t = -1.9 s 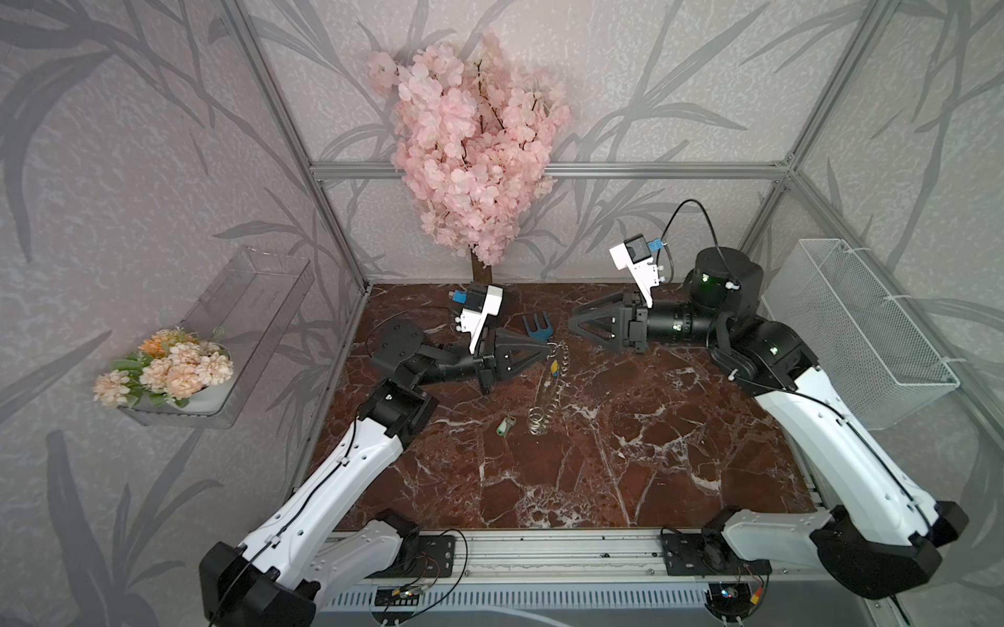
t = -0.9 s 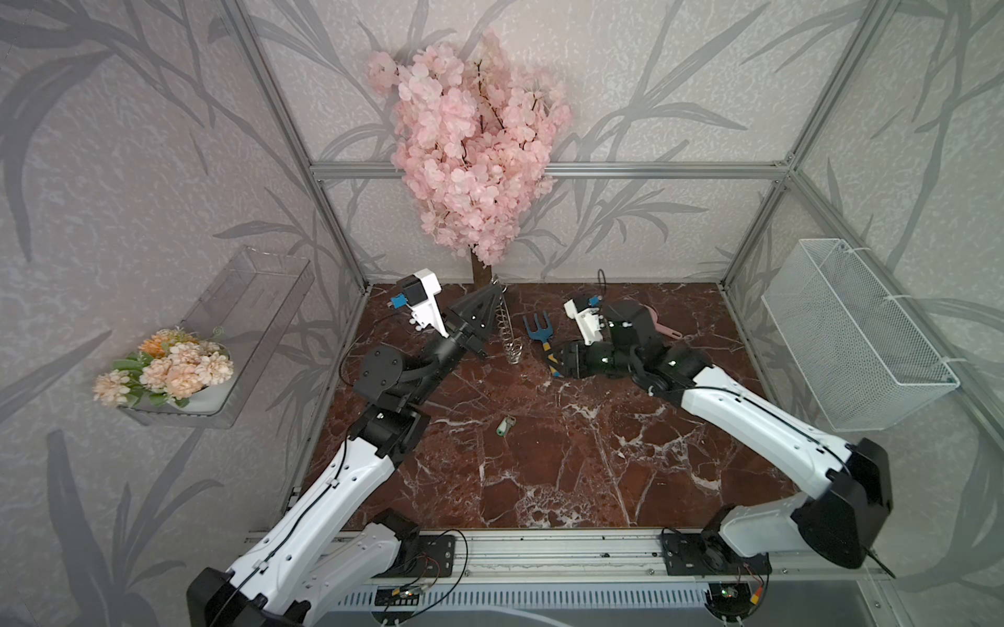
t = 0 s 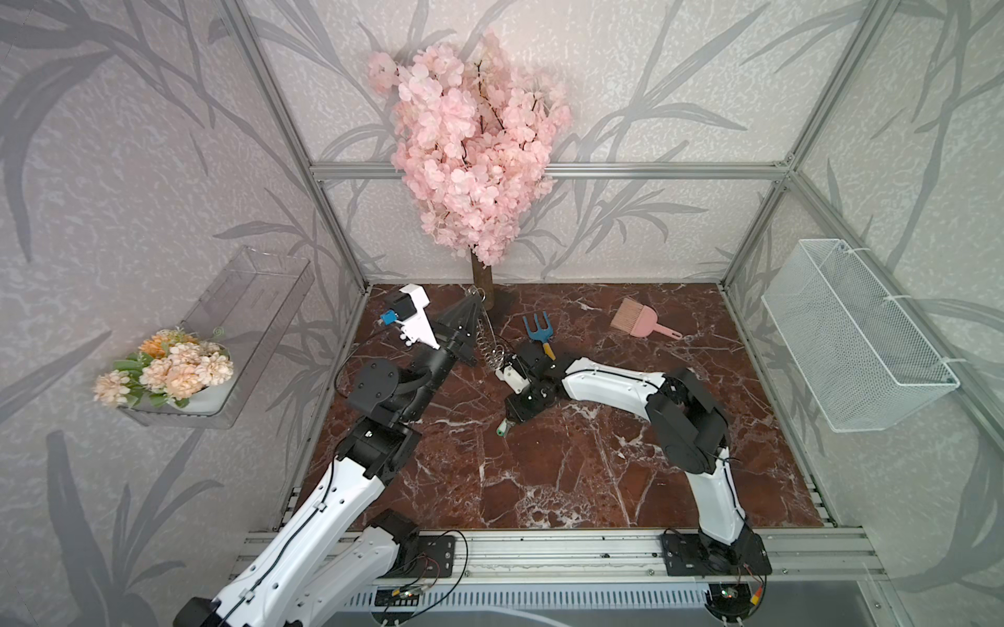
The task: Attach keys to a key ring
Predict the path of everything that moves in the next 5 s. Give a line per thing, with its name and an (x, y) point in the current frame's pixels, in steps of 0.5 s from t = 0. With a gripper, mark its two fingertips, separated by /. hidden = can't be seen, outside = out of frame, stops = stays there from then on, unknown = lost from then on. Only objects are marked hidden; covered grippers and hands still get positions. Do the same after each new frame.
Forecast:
large metal key ring with small loops: (488, 332) (488, 333) (488, 333) (488, 334) (488, 334) (489, 340) (506, 339) (522, 337) (529, 334) (530, 331) (519, 337)
key with green tag: (505, 426) (505, 426) (505, 426) (505, 426) (504, 428) (519, 408) (527, 374) (535, 341) (535, 323) (532, 317) (525, 317)
left gripper: (479, 293)/(482, 296) (479, 293)/(482, 296) (480, 293)/(483, 296) (480, 293)/(483, 296) (480, 293)/(483, 296) (483, 293)/(486, 298) (500, 297)/(502, 302) (516, 302)/(518, 306) stops
right gripper: (507, 415)/(513, 422) (505, 416)/(512, 422) (504, 416)/(511, 422) (502, 417)/(510, 422) (505, 420)/(508, 422) (519, 398)/(522, 401) (528, 362)/(529, 366) (536, 325)/(537, 330) (536, 306)/(536, 311) (531, 301)/(531, 306) (524, 299)/(524, 304)

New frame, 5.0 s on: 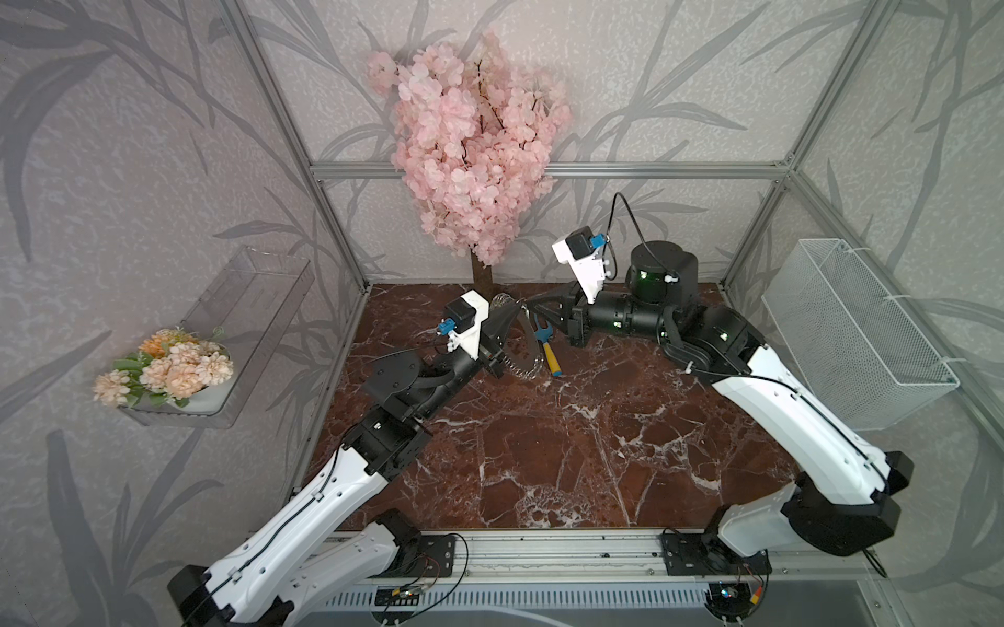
large metal key ring with small loops: (519, 337) (523, 340) (528, 339) (524, 339) (524, 339) (532, 339) (536, 343) (542, 343) (544, 342) (535, 348) (540, 352)
key with green tag: (525, 317) (525, 317) (524, 317) (524, 317) (524, 319) (528, 324) (536, 319) (543, 319) (545, 321) (546, 323) (552, 332)
left gripper: (518, 303)/(521, 307) (518, 304)/(521, 308) (518, 305)/(521, 310) (519, 306)/(522, 311) (516, 303)/(519, 307) (518, 303)/(521, 307) (526, 305)/(527, 310) (535, 304)/(537, 308) (538, 301)/(539, 305) (538, 301)/(540, 306) (549, 307)/(550, 312)
right gripper: (524, 299)/(524, 304) (523, 299)/(523, 304) (522, 299)/(522, 304) (521, 299)/(521, 304) (521, 298)/(521, 303) (526, 298)/(526, 303) (536, 299)/(537, 308) (544, 300)/(546, 310) (552, 301)/(552, 311) (566, 301)/(562, 313) (565, 300)/(560, 316)

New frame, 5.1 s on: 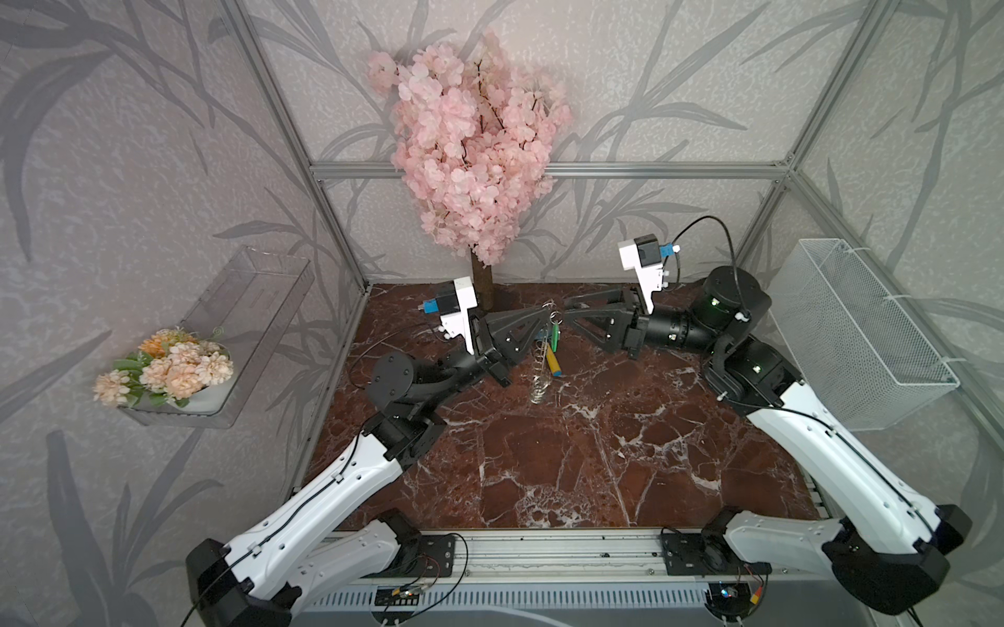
large metal key ring with small loops: (541, 353) (553, 352) (549, 354) (544, 352) (548, 353) (552, 364) (555, 375) (551, 376) (547, 378) (544, 379) (542, 385)
key with green tag: (554, 334) (554, 332) (554, 331) (556, 332) (559, 333) (561, 344) (563, 356) (560, 362) stops
left gripper: (551, 309)/(552, 313) (551, 309)/(552, 313) (551, 309)/(552, 313) (549, 307)/(553, 316) (545, 306)/(555, 323) (546, 315)/(554, 334) (547, 324)/(554, 345) (549, 326)/(554, 346) (549, 328)/(555, 350) stops
right gripper: (565, 299)/(560, 317) (560, 303)/(557, 315) (558, 303)/(556, 313) (552, 307)/(552, 313) (553, 311)/(553, 316) (556, 322)/(556, 327) (560, 334)/(560, 339) (554, 337)/(554, 342) (552, 337)/(552, 342) (550, 339)/(551, 344) (545, 343)/(547, 349)

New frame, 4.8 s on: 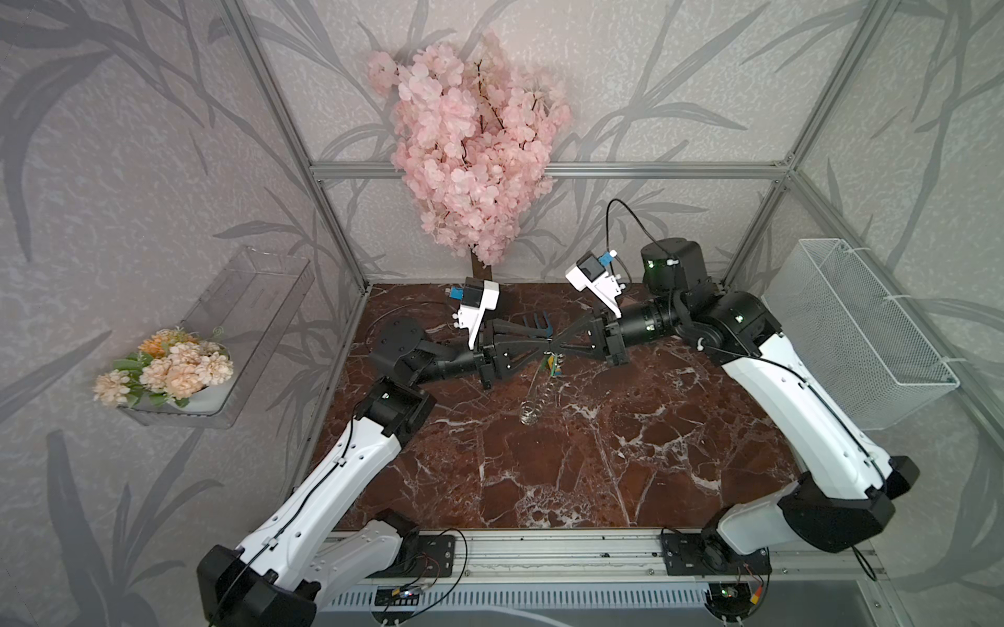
large metal key ring with small loops: (541, 384) (544, 387) (546, 382) (542, 369) (540, 368) (537, 368) (533, 368) (527, 367) stops
key with green tag: (554, 364) (554, 364) (552, 361) (545, 348) (543, 346) stops
left gripper: (546, 332)/(551, 345) (549, 337)/(551, 343) (549, 336)/(550, 341) (541, 326)/(542, 331) (538, 323)/(540, 328) stops
right gripper: (546, 343)/(547, 348) (544, 343)/(546, 350) (544, 339)/(551, 352) (546, 328)/(549, 342) (547, 322)/(549, 333) (546, 324)/(548, 334) (544, 329)/(545, 337) (541, 333)/(541, 339) (538, 332)/(538, 337) (539, 327)/(539, 332) (540, 322)/(540, 328)

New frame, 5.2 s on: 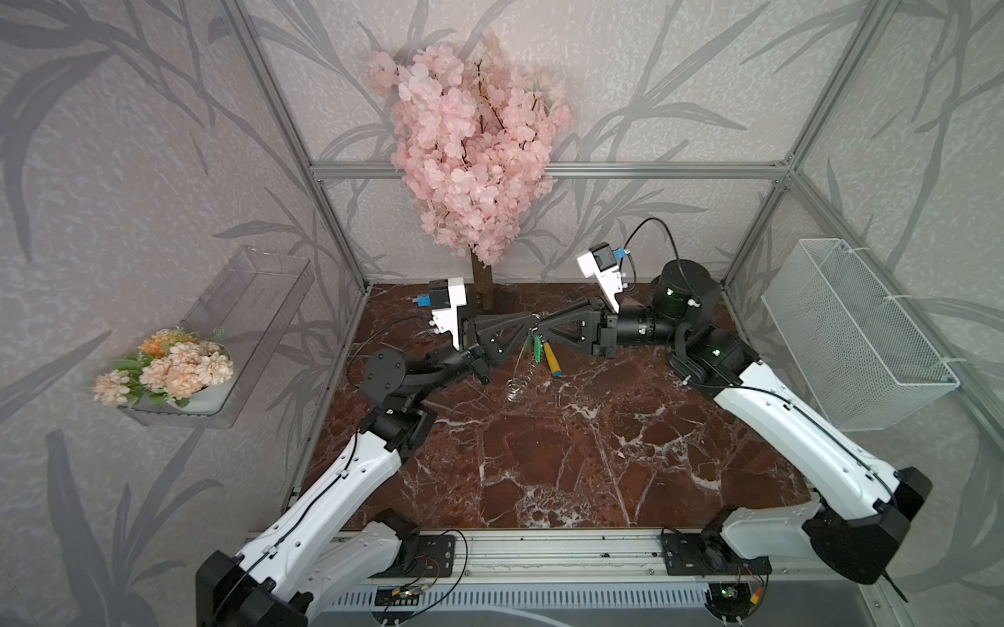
large metal key ring with small loops: (522, 362) (526, 364) (531, 368) (546, 380) (552, 389) (550, 392) (550, 392) (547, 389) (545, 372) stops
key with green tag: (538, 350) (536, 349) (539, 351) (554, 360) (559, 368) (556, 371) (555, 372) (551, 371) (544, 354) stops
left gripper: (535, 317)/(537, 321) (533, 315)/(535, 322) (534, 315)/(539, 326) (544, 324)/(549, 338) (548, 334)/(553, 351) (553, 347)/(555, 354) (555, 349)/(555, 354) (550, 344)/(551, 348) (541, 330)/(543, 335) stops
right gripper: (537, 323)/(537, 329) (534, 324)/(534, 330) (538, 331)/(538, 336) (554, 344)/(555, 350) (558, 353)/(560, 358) (556, 356)/(558, 360) (554, 355)/(556, 362) (552, 346)/(552, 356) (564, 314)/(561, 329) (550, 317)/(549, 328) (543, 325)/(543, 332)

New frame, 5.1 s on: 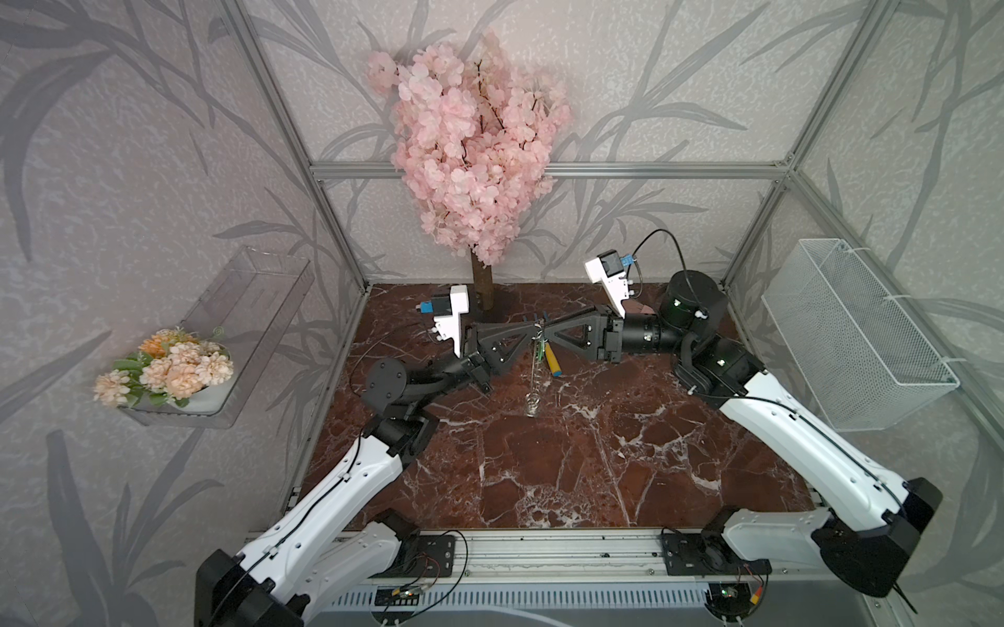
large metal key ring with small loops: (537, 370) (529, 370) (528, 369) (522, 367) (531, 370) (523, 369) (519, 369) (519, 369) (529, 372) (551, 380) (555, 392)
key with green tag: (541, 350) (541, 350) (538, 354) (534, 358) (538, 355) (533, 354) (530, 353) (529, 353) (537, 354) (558, 361) (565, 375)
left gripper: (537, 324)/(538, 329) (536, 324)/(538, 329) (535, 324)/(537, 329) (535, 324)/(537, 329) (533, 324)/(535, 329) (527, 323)/(530, 328) (522, 321)/(525, 326) (523, 321)/(526, 326) (528, 319)/(533, 328) (540, 318)/(547, 337) (549, 332)/(554, 353)
right gripper: (543, 326)/(543, 332) (542, 331)/(542, 337) (541, 338)/(541, 344) (537, 338)/(536, 344) (546, 329)/(545, 336) (539, 323)/(539, 330) (531, 319)/(531, 327) (526, 323)/(526, 329) (531, 325)/(531, 332) (548, 333)/(549, 339) (555, 348)/(557, 354)

